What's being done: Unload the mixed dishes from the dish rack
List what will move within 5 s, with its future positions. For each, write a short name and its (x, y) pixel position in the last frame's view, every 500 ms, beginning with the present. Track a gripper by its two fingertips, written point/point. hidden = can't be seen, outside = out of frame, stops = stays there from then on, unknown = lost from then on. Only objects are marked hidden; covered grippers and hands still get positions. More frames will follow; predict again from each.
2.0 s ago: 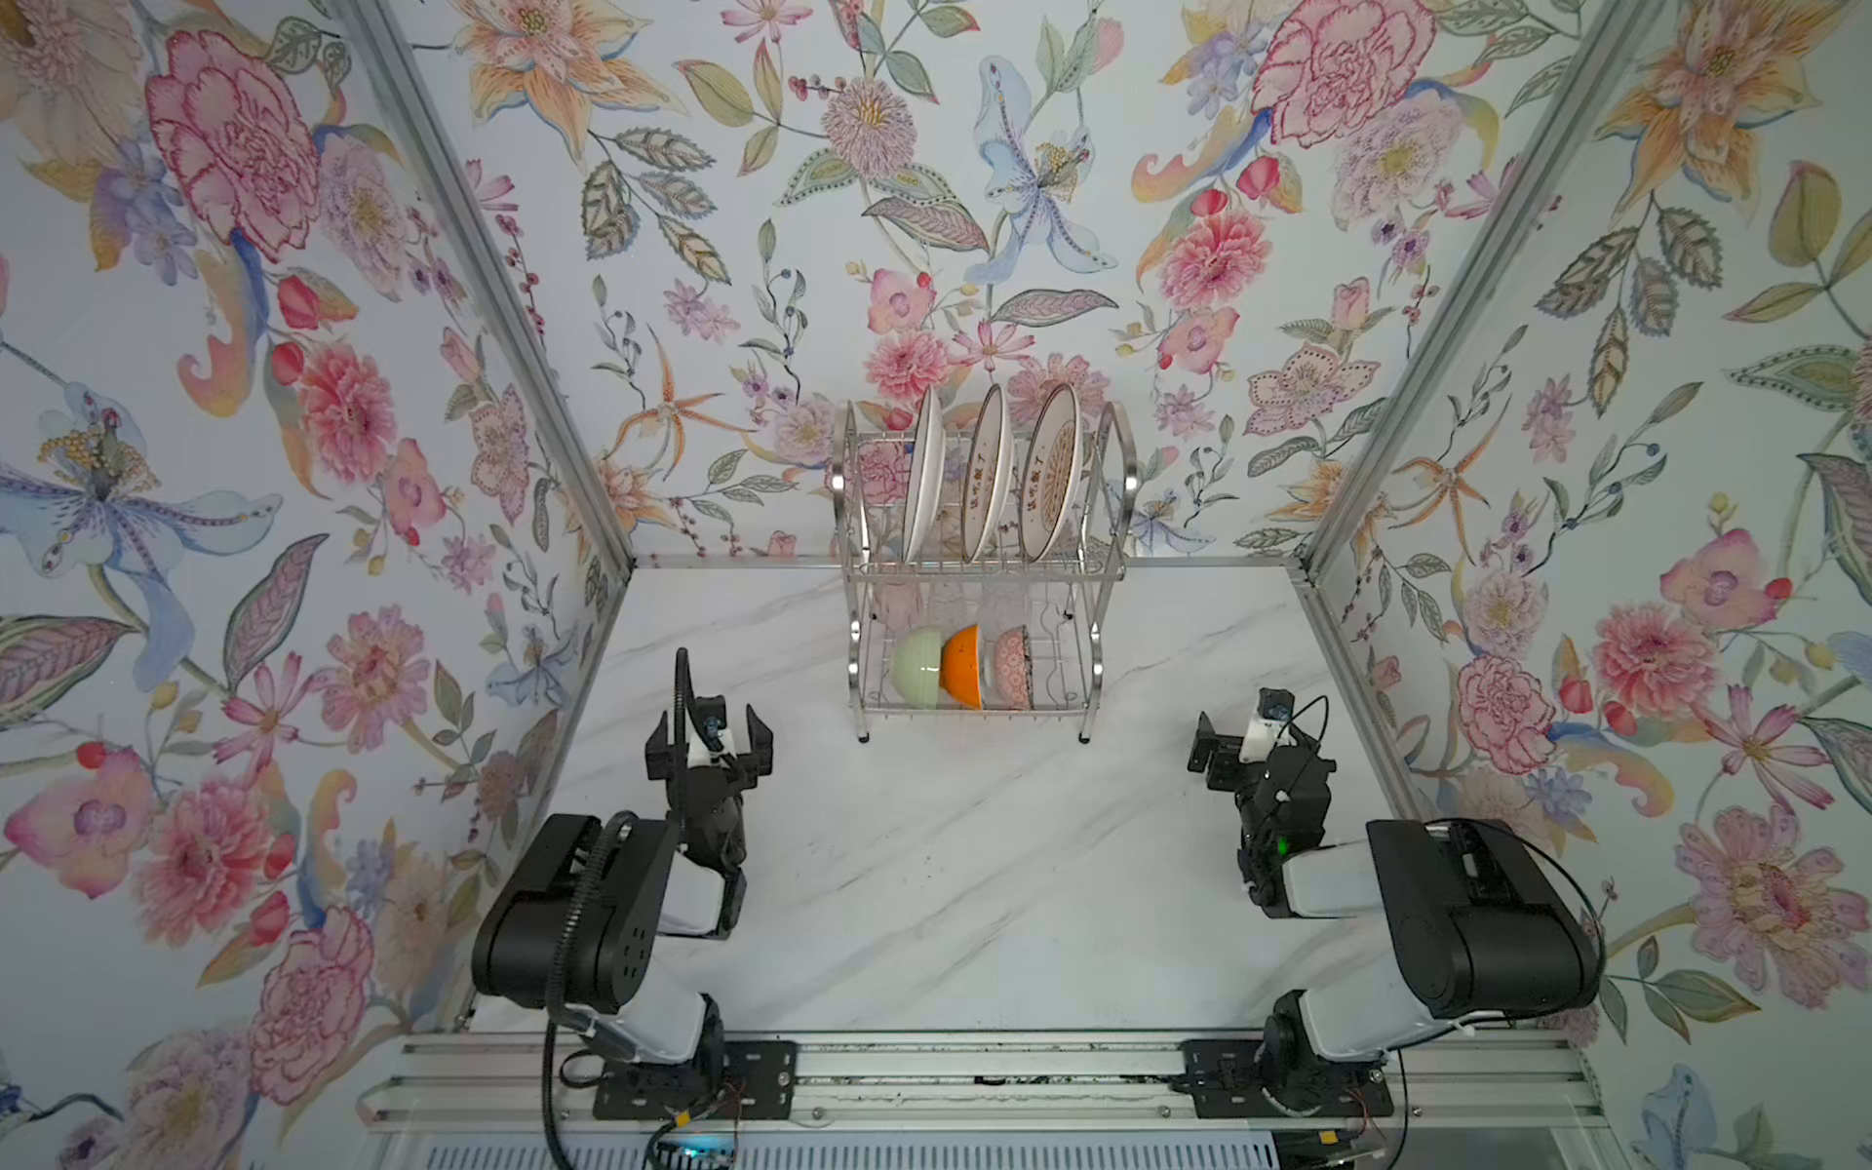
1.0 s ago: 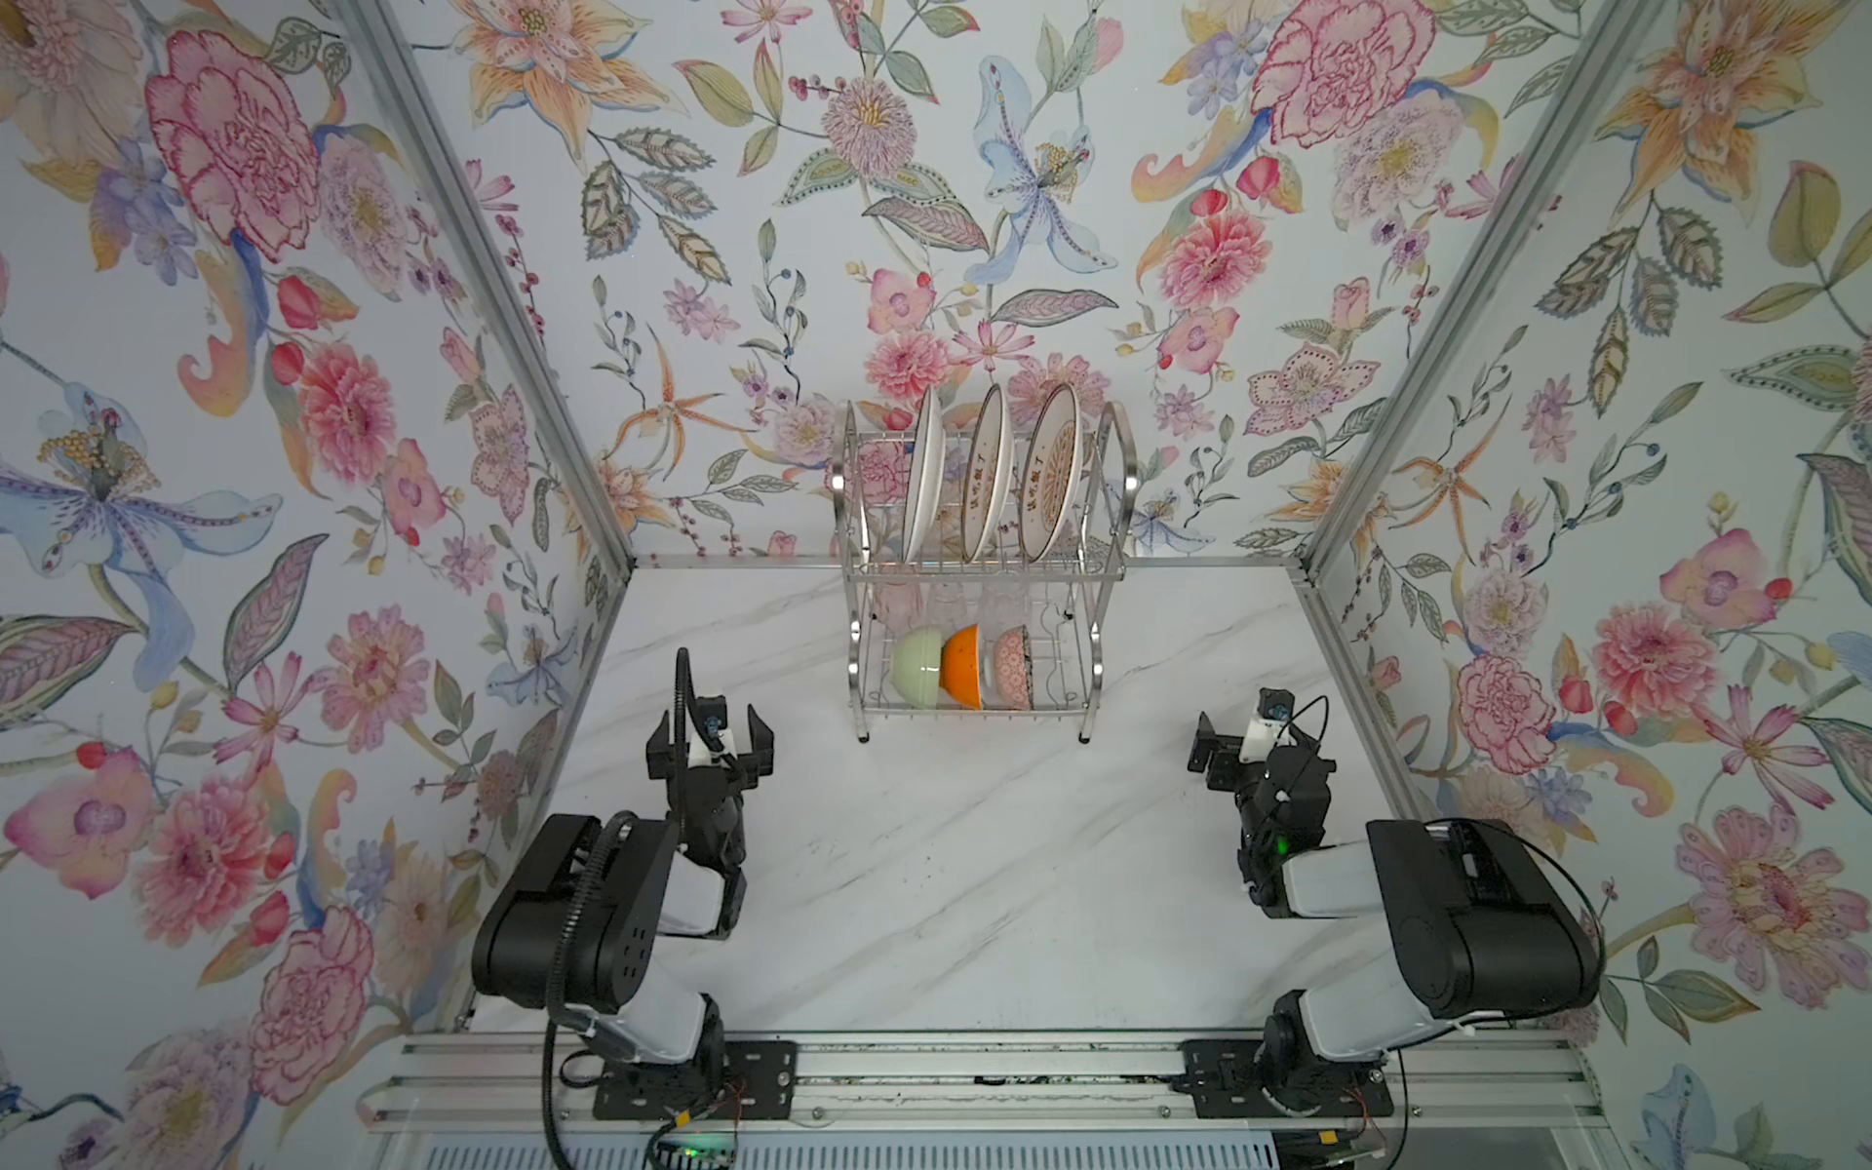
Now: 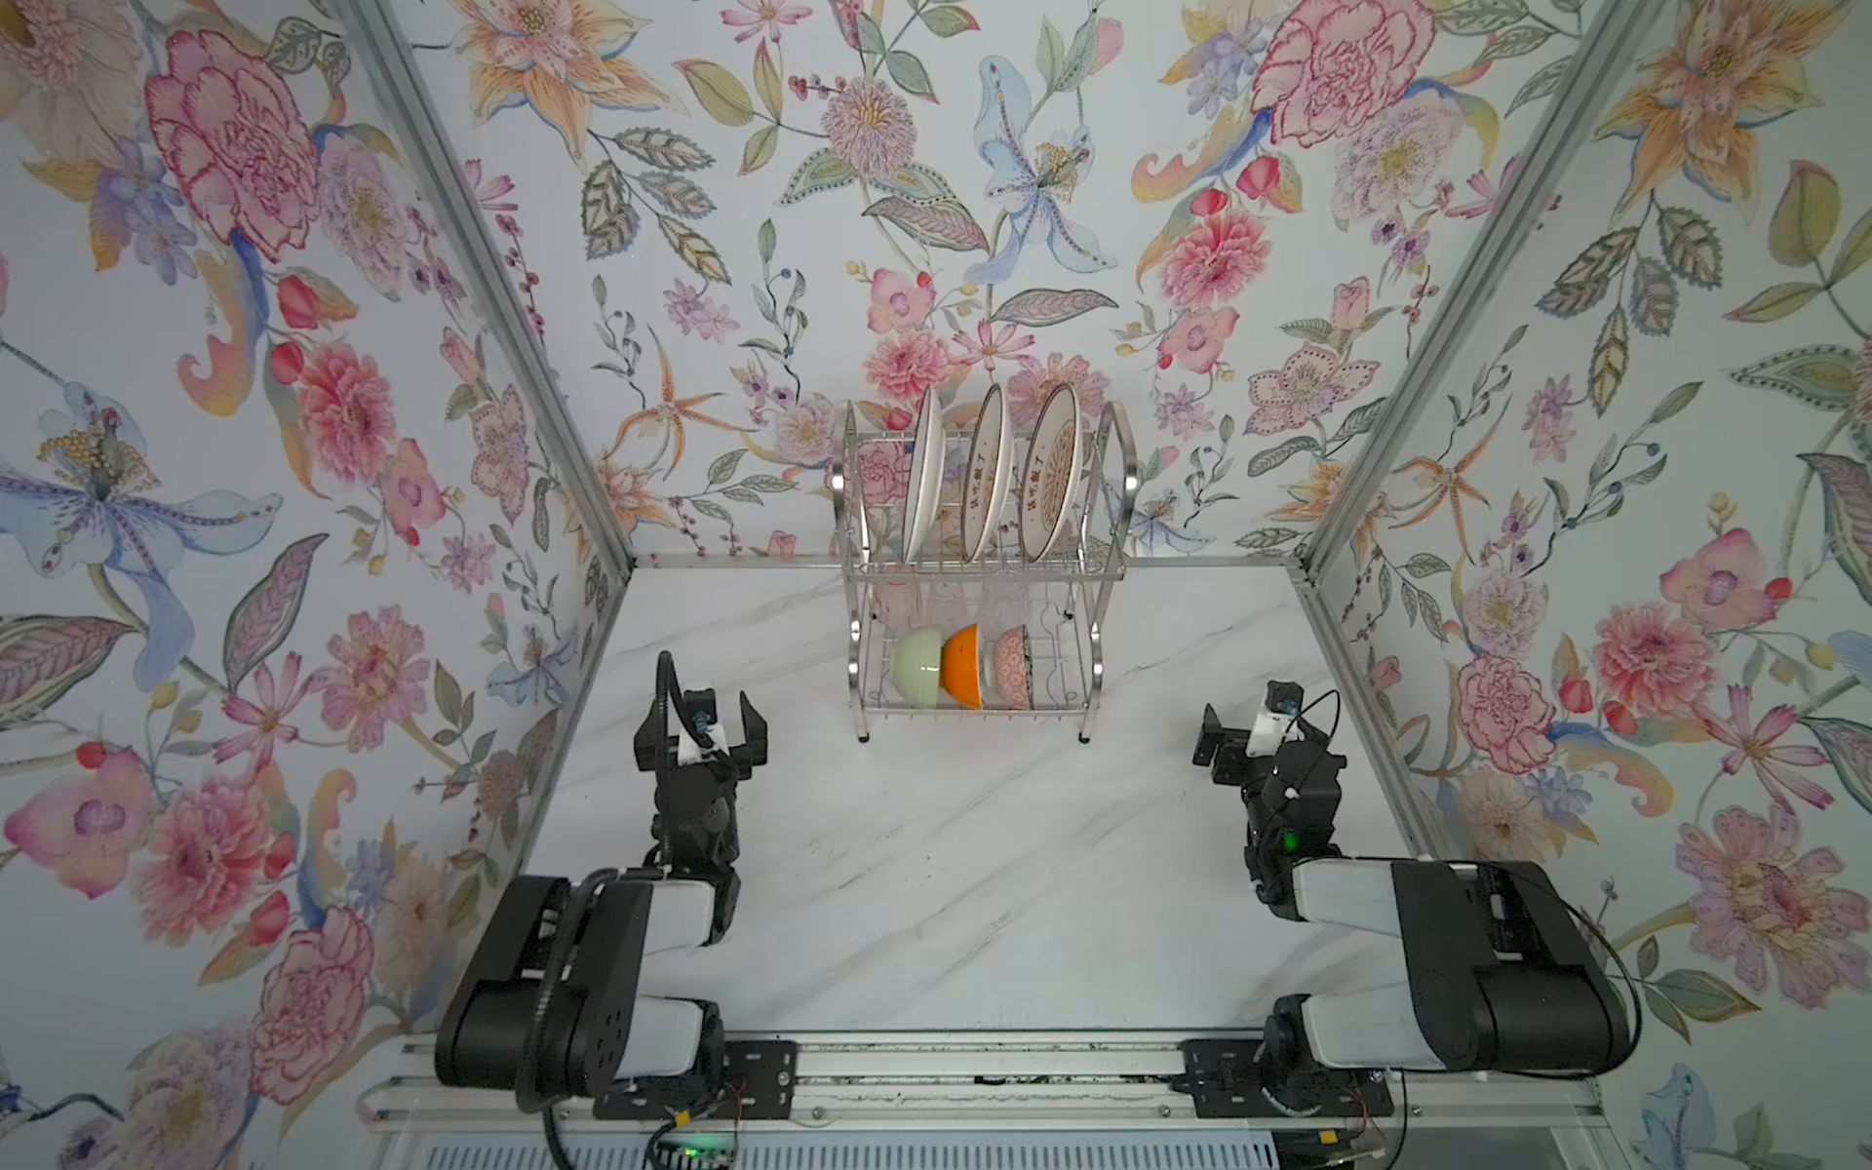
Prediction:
robot's left gripper: (658, 704)/(739, 696) (676, 620)/(767, 636) (751, 638)/(830, 682) (809, 664)/(876, 717) (802, 684)/(870, 737) (809, 693)/(875, 744) (815, 695)/(880, 747) (830, 707)/(892, 760) stops
robot's right gripper: (1209, 709)/(1285, 717) (1206, 686)/(1276, 680) (1124, 700)/(1173, 671) (1077, 695)/(1116, 664) (1050, 677)/(1078, 654) (1025, 673)/(1047, 655) (1013, 672)/(1034, 655) (1008, 680)/(1030, 664) (999, 680)/(1019, 667) (993, 682)/(1011, 670) (984, 685)/(1001, 673)

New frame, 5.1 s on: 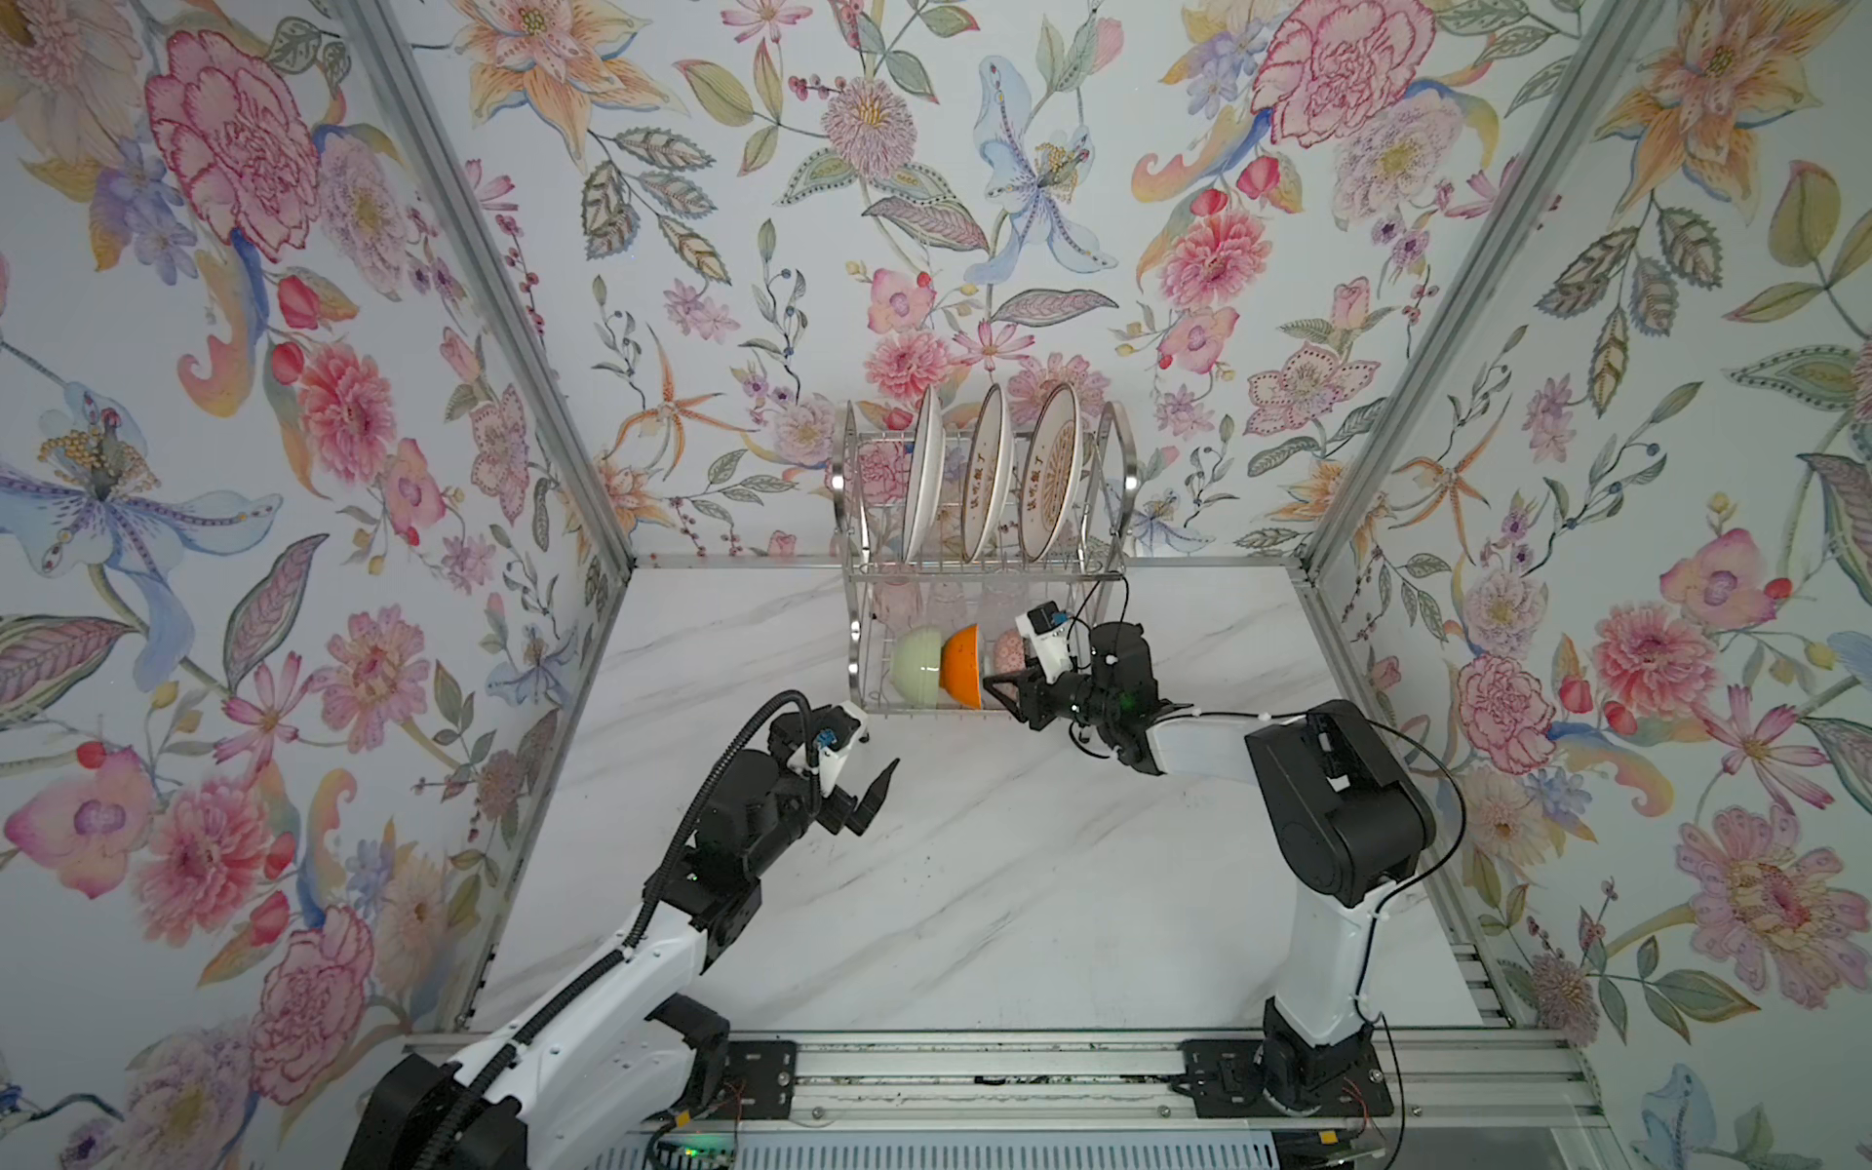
pink patterned bowl: (1012, 664) (1012, 664) (1012, 664) (1012, 660) (1012, 658) (1015, 655) (1021, 650) (1025, 645) (1038, 641) (1053, 641) (1059, 652)
robot's left gripper: (833, 711)/(897, 762) (834, 713)/(897, 764) (841, 709)/(902, 760) (842, 708)/(903, 760) (843, 708)/(905, 758) (840, 704)/(903, 754) (838, 703)/(902, 753) (838, 704)/(902, 753) (834, 695)/(901, 744) (824, 656)/(897, 706) (799, 627)/(881, 674)
robot's right gripper: (983, 683)/(999, 672) (983, 678)/(996, 668) (983, 676)/(994, 668) (986, 671)/(993, 666) (987, 670)/(993, 665) (986, 664)/(992, 660) (988, 658)/(994, 655) (991, 652)/(997, 649) (1009, 644)/(1014, 639) (1018, 654)/(1024, 650) (1022, 677)/(1029, 670)

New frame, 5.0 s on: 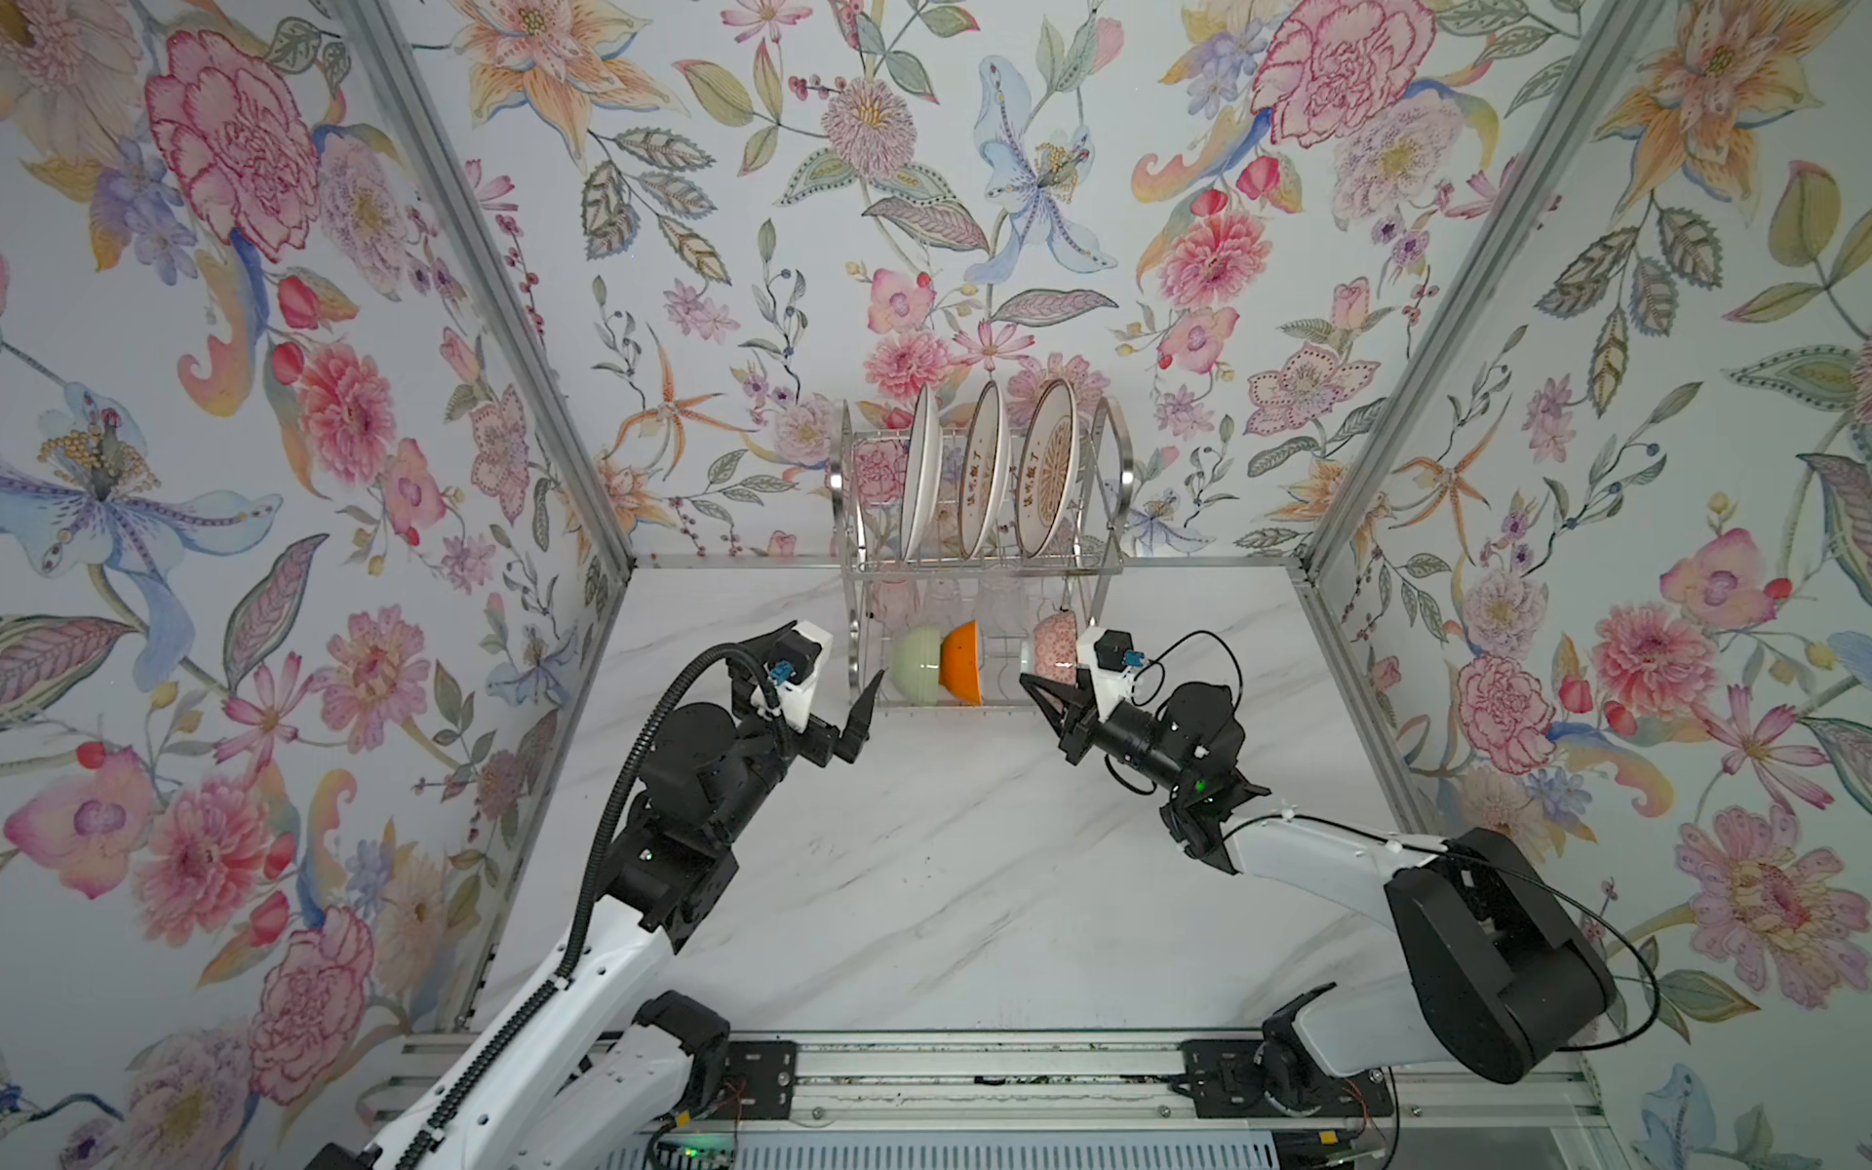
pink patterned bowl: (1059, 652) (1005, 700) (954, 740) (908, 773) (873, 797) (861, 806) stops
robot's left gripper: (799, 627)/(881, 674) (746, 645)/(832, 675) (696, 659)/(780, 676) (667, 670)/(749, 678) (654, 678)/(737, 680) (656, 686)/(738, 688) (656, 686)/(738, 689) (656, 687)/(738, 689) (661, 688)/(742, 691) (668, 685)/(749, 692) (684, 661)/(764, 677)
robot's right gripper: (1022, 677)/(1029, 670) (996, 742)/(1003, 731) (938, 787)/(941, 774) (900, 827)/(900, 814) (874, 850)/(872, 838) (859, 856)/(857, 843) (866, 850)/(864, 837) (878, 864)/(873, 843) (874, 866)/(867, 837) (886, 862)/(879, 816) (917, 784)/(927, 740)

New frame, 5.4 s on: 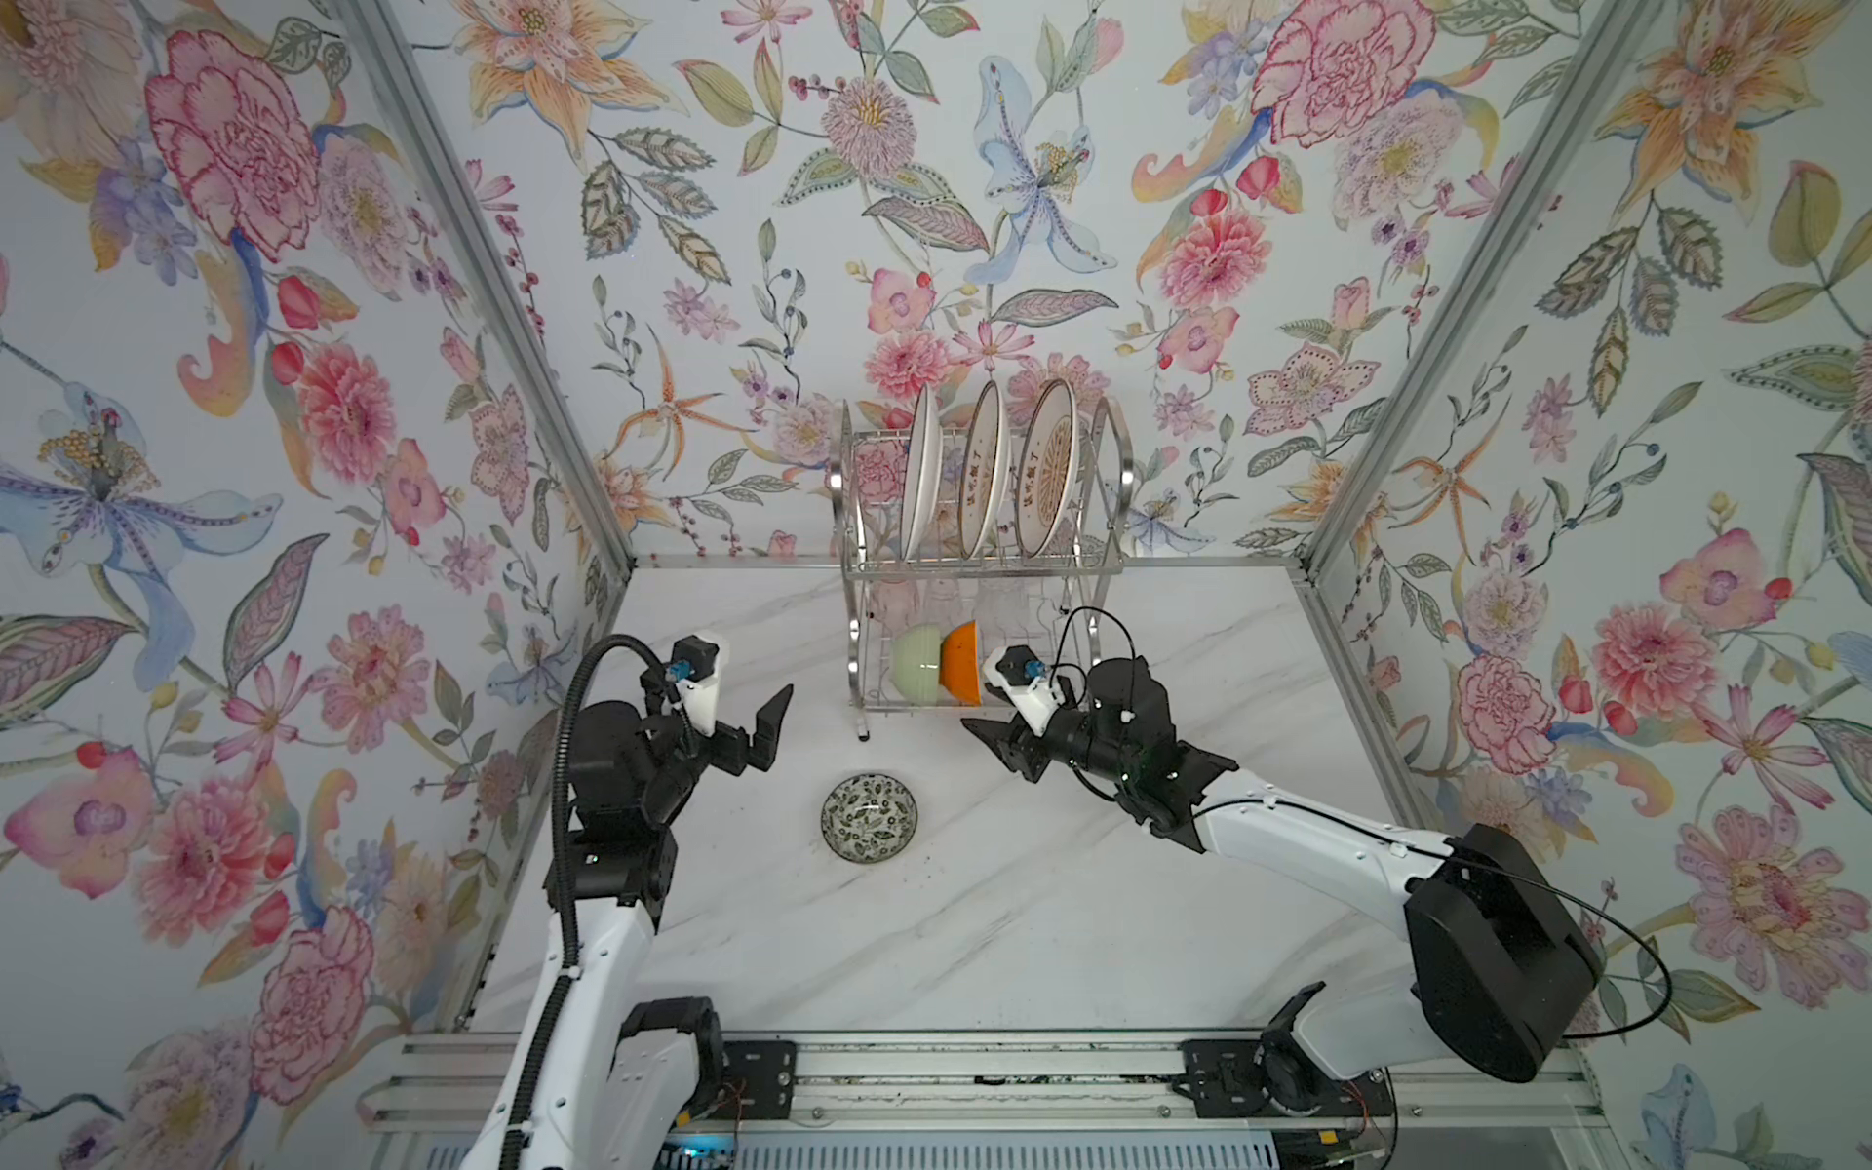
robot's left gripper: (714, 656)/(791, 689) (783, 678)/(849, 726) (802, 693)/(863, 742) (799, 696)/(861, 745) stops
robot's right gripper: (963, 721)/(986, 689) (992, 694)/(1017, 674) (971, 677)/(993, 662) (960, 669)/(980, 658) (950, 664)/(969, 655) (940, 673)/(956, 666) stops

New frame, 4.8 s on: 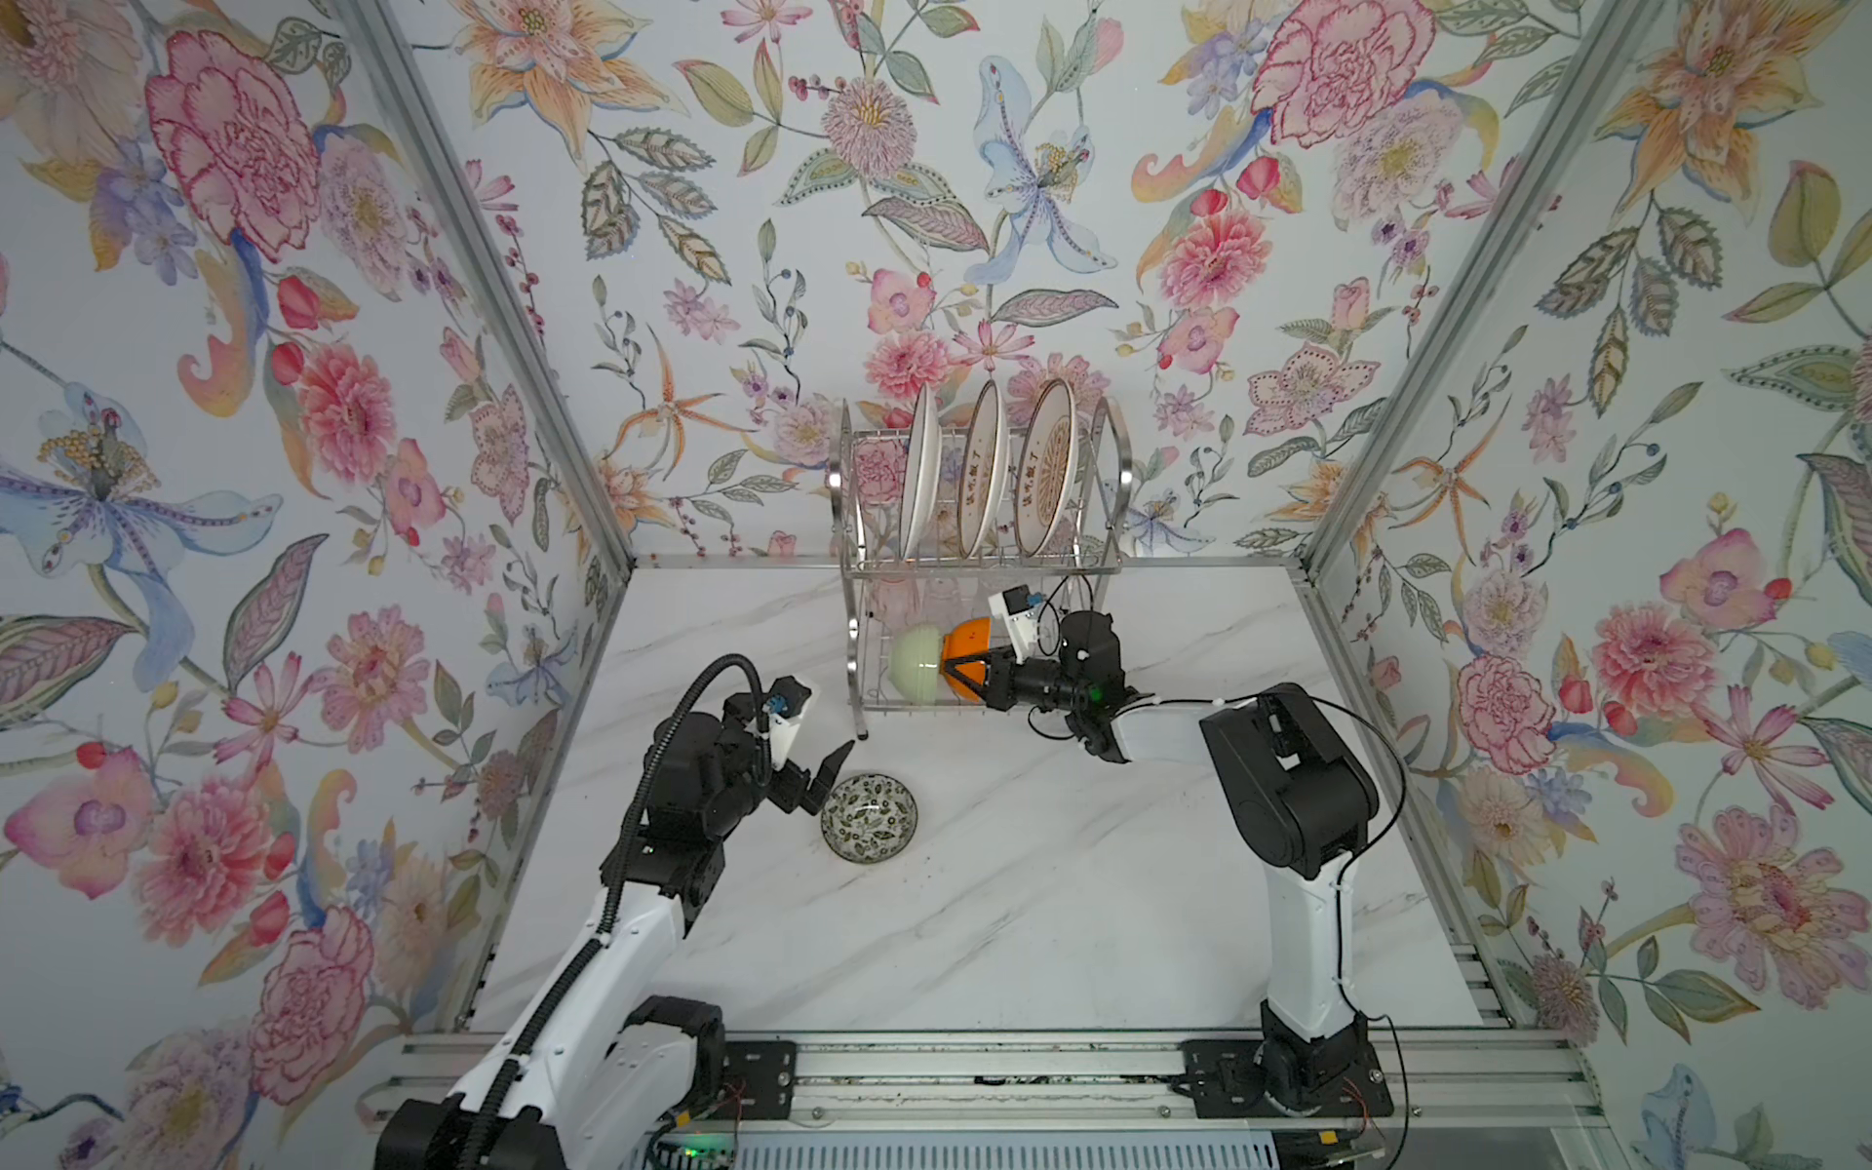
orange bowl with white interior: (968, 658) (979, 654) (990, 648) (1001, 642) (1013, 652) (970, 689) (915, 732) (886, 778) (875, 788) (864, 798) (860, 803)
robot's left gripper: (788, 696)/(852, 744) (786, 692)/(851, 740) (786, 693)/(851, 739) (783, 678)/(850, 723) (764, 640)/(840, 682) (715, 622)/(796, 648) (677, 638)/(757, 648) (679, 655)/(756, 662) stops
robot's right gripper: (946, 664)/(949, 662) (954, 669)/(957, 668) (963, 643)/(966, 640) (977, 650)/(980, 647) (992, 670)/(996, 666) (959, 722)/(962, 714) (914, 789)/(915, 779) (884, 829)/(883, 820) (870, 845)/(869, 836) stops

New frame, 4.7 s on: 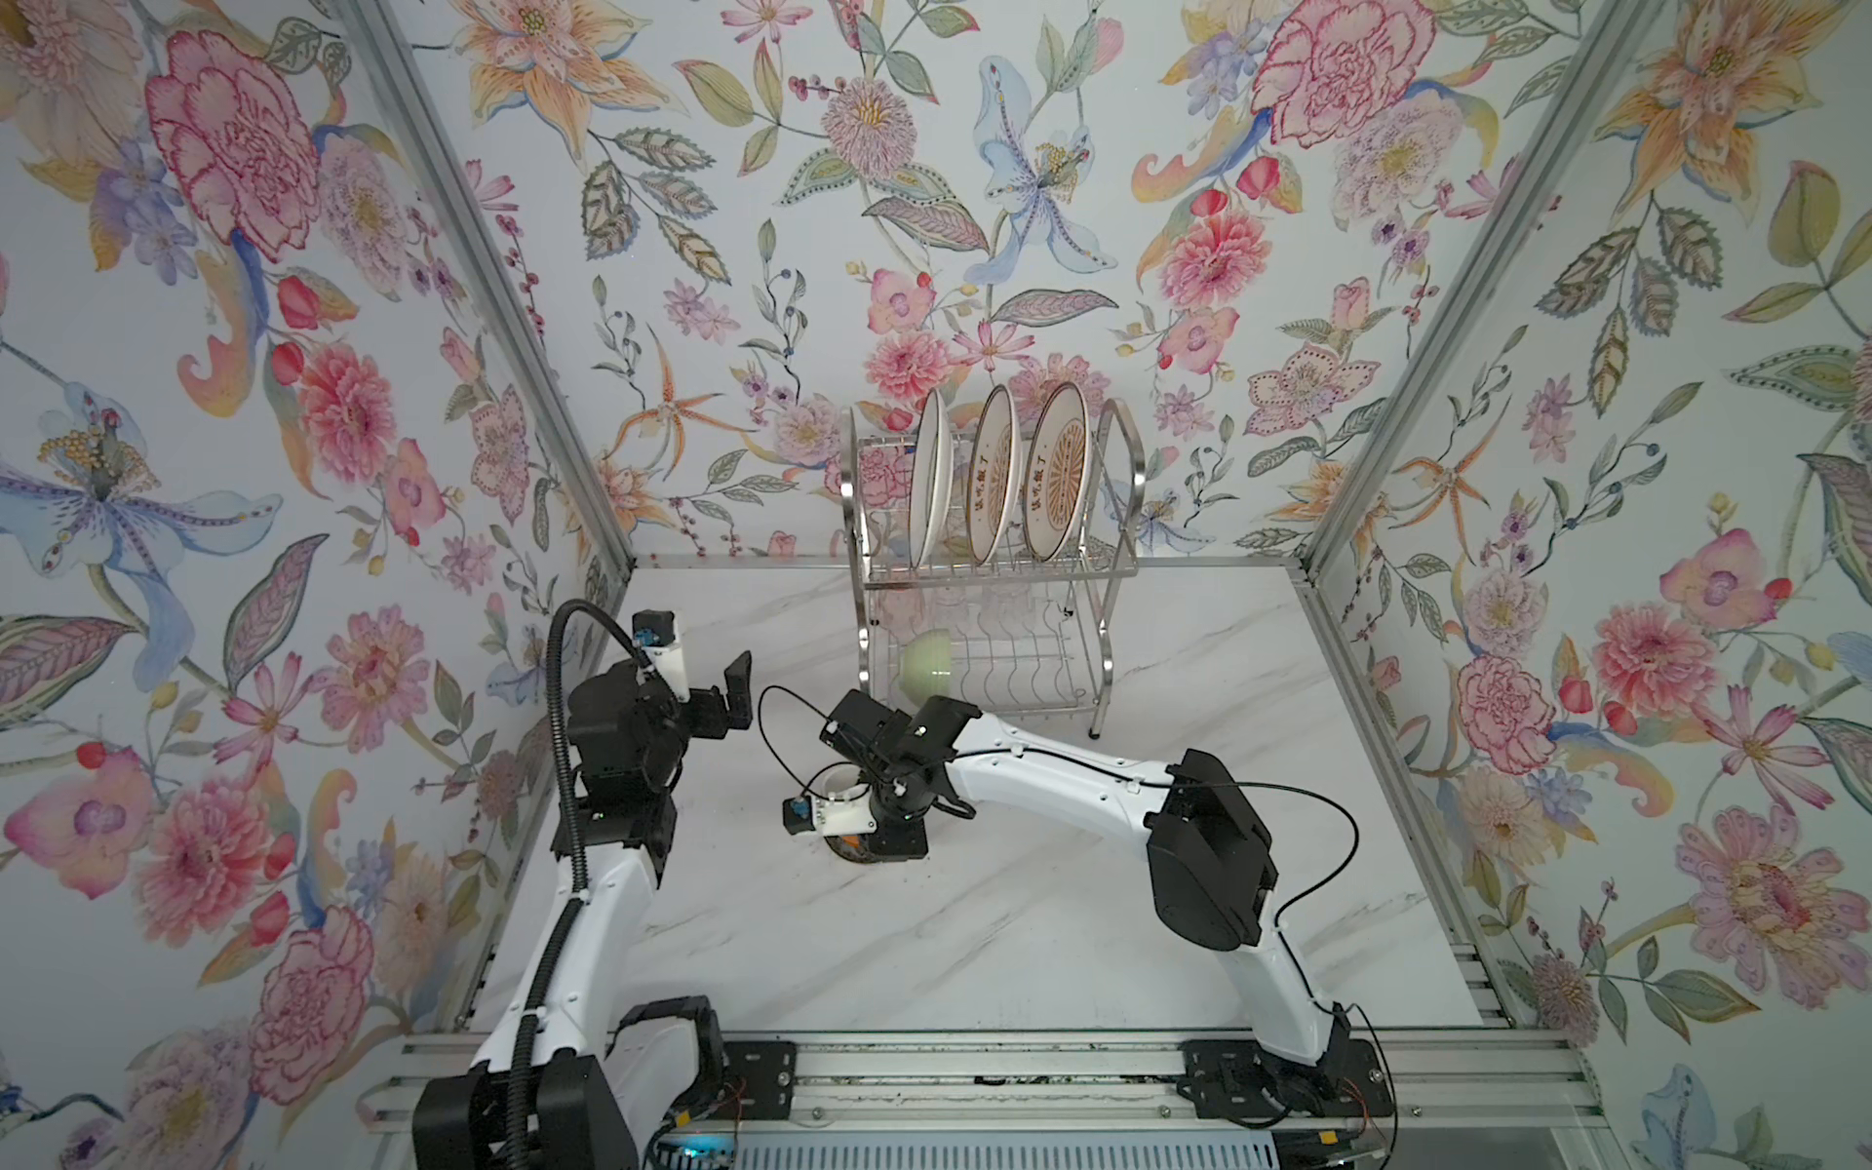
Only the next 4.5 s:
robot's left gripper: (666, 651)/(746, 655) (665, 649)/(746, 655) (667, 649)/(747, 655) (672, 647)/(751, 653) (686, 634)/(765, 649) (746, 655)/(815, 677) (825, 702)/(842, 705) (854, 707)/(856, 707) (865, 700)/(868, 700) (876, 704)/(878, 704)
robot's right gripper: (869, 853)/(868, 844) (871, 854)/(870, 841) (869, 864)/(867, 841) (858, 868)/(858, 835) (870, 810)/(878, 774) (946, 736)/(974, 704) (975, 693)/(1002, 677) (958, 680)/(987, 669) (946, 682)/(972, 674) (938, 682)/(959, 677)

